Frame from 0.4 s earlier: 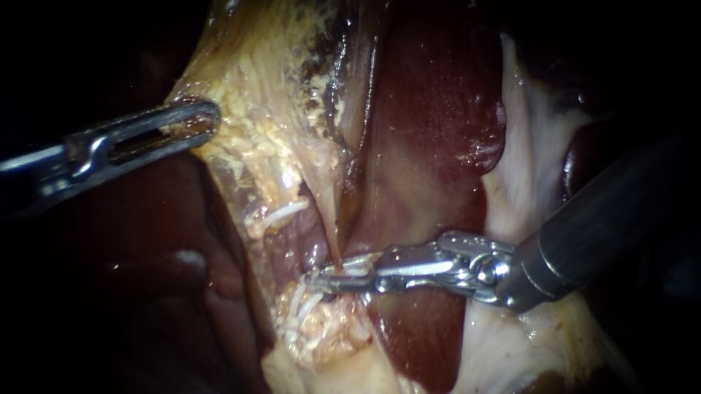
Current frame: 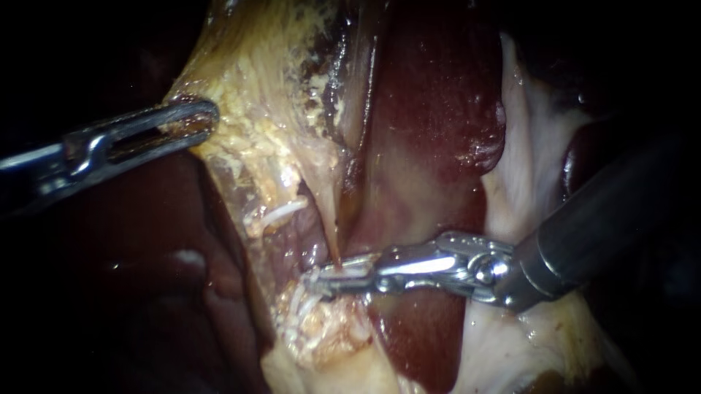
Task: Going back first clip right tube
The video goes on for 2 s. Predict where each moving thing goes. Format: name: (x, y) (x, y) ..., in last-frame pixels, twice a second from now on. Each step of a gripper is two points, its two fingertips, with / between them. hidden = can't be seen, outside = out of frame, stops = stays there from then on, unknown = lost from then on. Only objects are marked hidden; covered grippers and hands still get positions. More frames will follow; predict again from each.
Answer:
yellowish gallbladder tissue: (279, 109) (278, 109) (278, 110) (287, 113) (308, 114)
left gripper: (217, 111)/(211, 126) (216, 111)/(210, 126) (215, 109)/(210, 125) (230, 114)/(225, 133) (270, 116)/(266, 136)
right gripper: (312, 273)/(308, 286) (354, 250)/(343, 299) (387, 205)/(386, 269) (402, 188)/(404, 259) (408, 188)/(410, 260)

